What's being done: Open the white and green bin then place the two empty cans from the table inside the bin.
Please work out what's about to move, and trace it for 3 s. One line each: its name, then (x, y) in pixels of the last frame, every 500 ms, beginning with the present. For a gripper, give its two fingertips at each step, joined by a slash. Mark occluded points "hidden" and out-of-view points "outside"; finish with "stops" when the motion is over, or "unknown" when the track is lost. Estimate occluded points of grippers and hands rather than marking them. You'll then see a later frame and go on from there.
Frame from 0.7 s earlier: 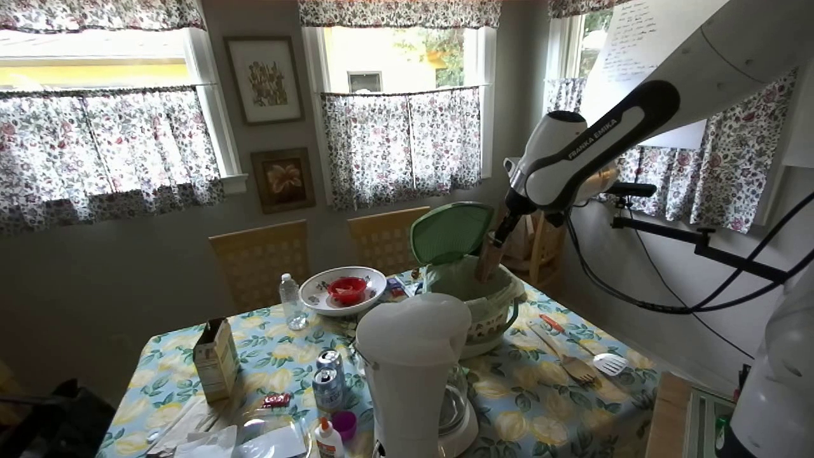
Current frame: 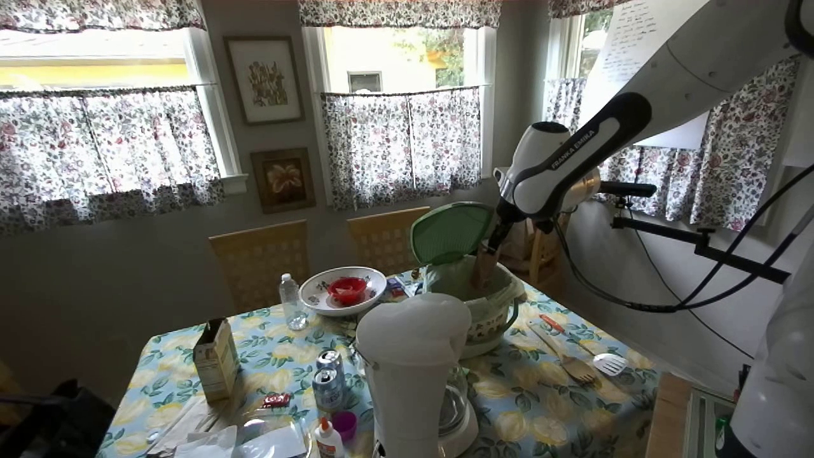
gripper: (498, 241)/(491, 252) (500, 236)/(489, 254) (499, 237)/(487, 255) (500, 245)/(485, 260) (506, 246)/(485, 259) (515, 247)/(492, 259) (517, 247)/(493, 257)

